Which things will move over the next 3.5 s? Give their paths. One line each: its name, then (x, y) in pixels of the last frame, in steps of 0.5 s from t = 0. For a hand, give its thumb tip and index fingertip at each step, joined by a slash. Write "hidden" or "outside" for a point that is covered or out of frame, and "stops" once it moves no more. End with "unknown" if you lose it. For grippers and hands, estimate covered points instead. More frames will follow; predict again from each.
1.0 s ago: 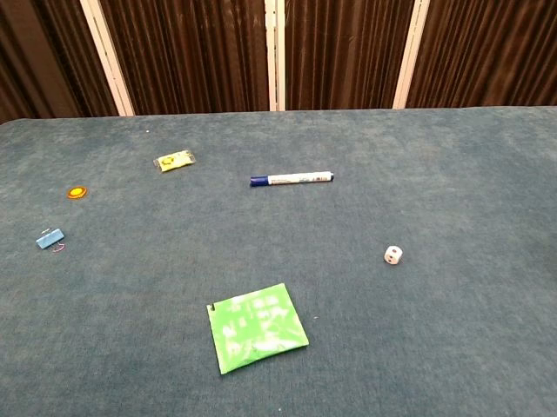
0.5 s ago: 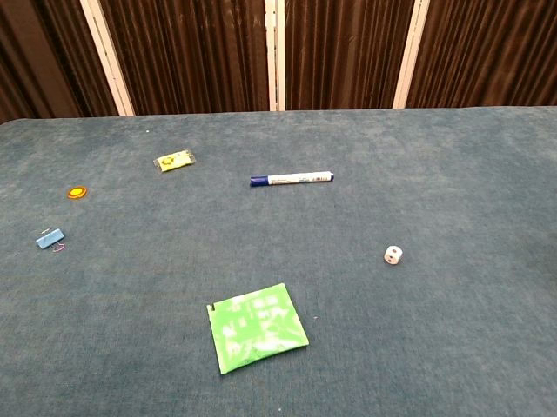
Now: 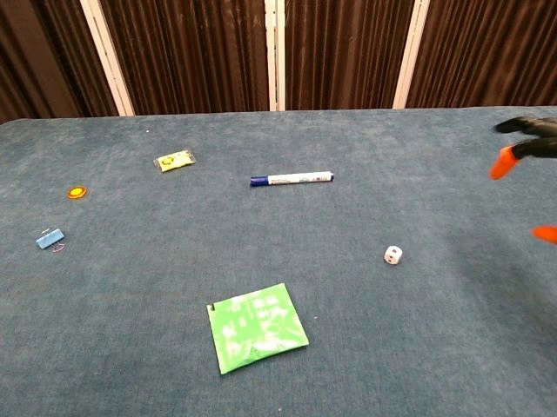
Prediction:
small white die: (393, 255) (393, 255) (393, 255) (393, 255) (394, 255) (392, 250) (383, 226) (379, 224)
robot hand: (534, 231)/(493, 176) (435, 253)/(403, 209) (412, 267)/(387, 233) (413, 269)/(397, 244) (403, 268)/(391, 245) (394, 260)/(386, 242) (391, 227)/(379, 208) (408, 185)/(384, 153)

